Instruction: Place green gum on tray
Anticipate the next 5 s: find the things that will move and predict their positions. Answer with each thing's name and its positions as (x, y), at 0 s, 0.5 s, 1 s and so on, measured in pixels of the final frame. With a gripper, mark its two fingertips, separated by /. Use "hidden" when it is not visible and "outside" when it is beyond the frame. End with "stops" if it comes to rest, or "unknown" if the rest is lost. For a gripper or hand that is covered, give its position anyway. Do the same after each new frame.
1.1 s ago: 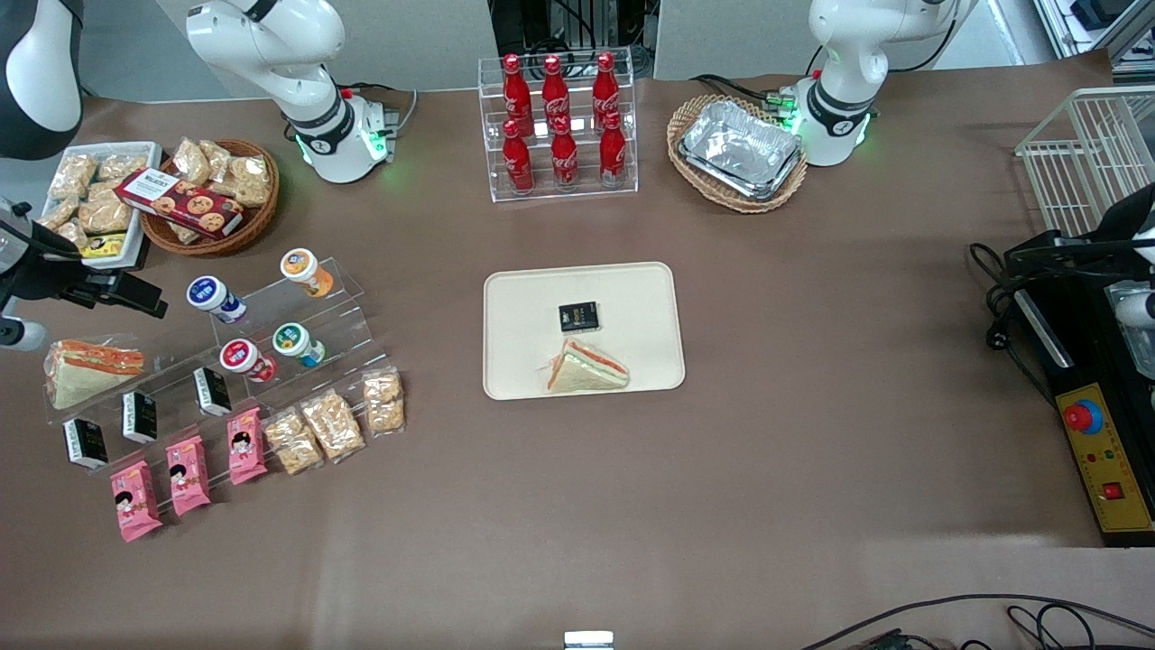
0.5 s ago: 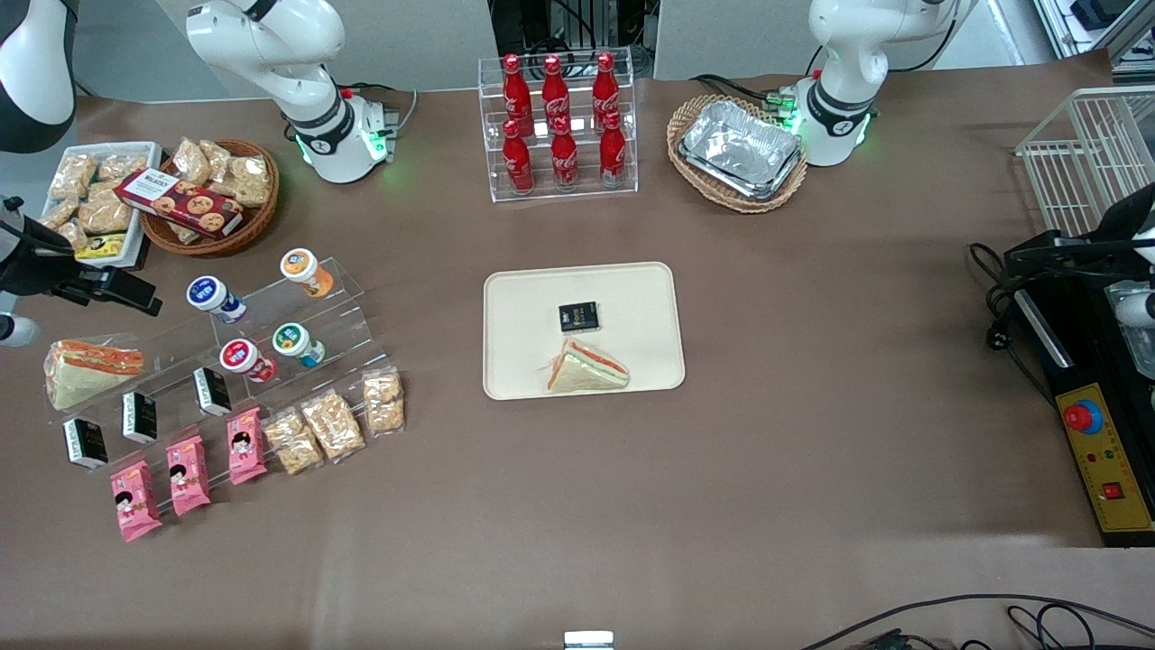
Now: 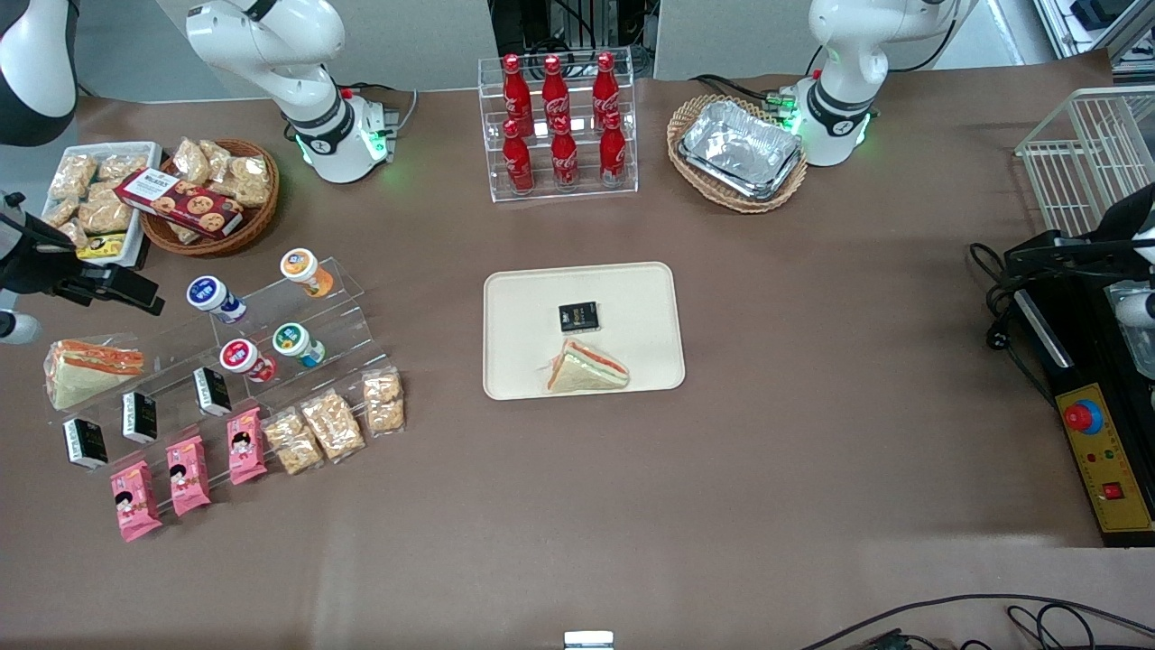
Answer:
green-lidded gum bottle: (298, 343) (298, 343) (298, 343) (298, 343) (298, 343) (298, 343) (299, 344) (300, 344) (296, 345) (289, 291) (366, 273)
gripper: (95, 300)/(159, 309) (125, 291)/(191, 294) (158, 303)/(220, 302) (208, 320)/(264, 317) (237, 333)/(290, 329) (254, 343)/(305, 339) (266, 347)/(315, 342) (282, 349)/(312, 346) (273, 349)/(304, 345) (219, 276)/(256, 270) (352, 258)/(388, 255)

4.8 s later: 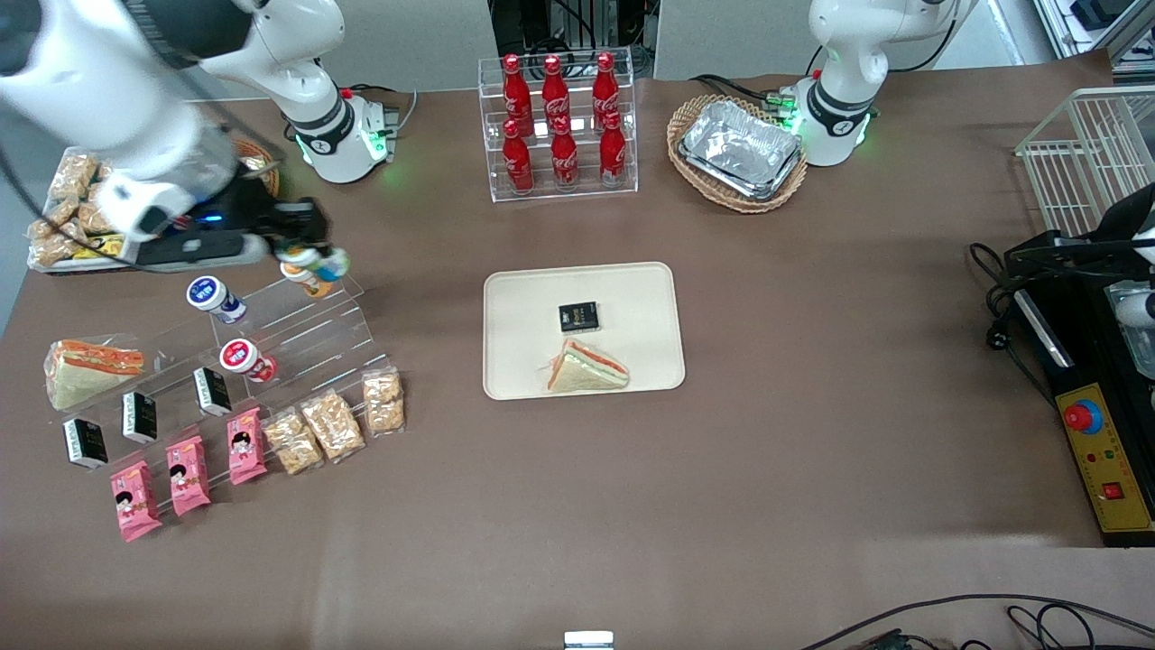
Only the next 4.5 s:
green-lidded gum bottle: (323, 264) (431, 286) (498, 300) (504, 300) stops
gripper: (291, 256)/(328, 252) (436, 282)/(471, 281) (489, 288)/(520, 286) (495, 287)/(524, 286) (498, 298)/(526, 298) (489, 300)/(530, 299) (455, 293)/(504, 295) (280, 281)/(338, 282) (94, 290)/(157, 290) (50, 299)/(115, 304)

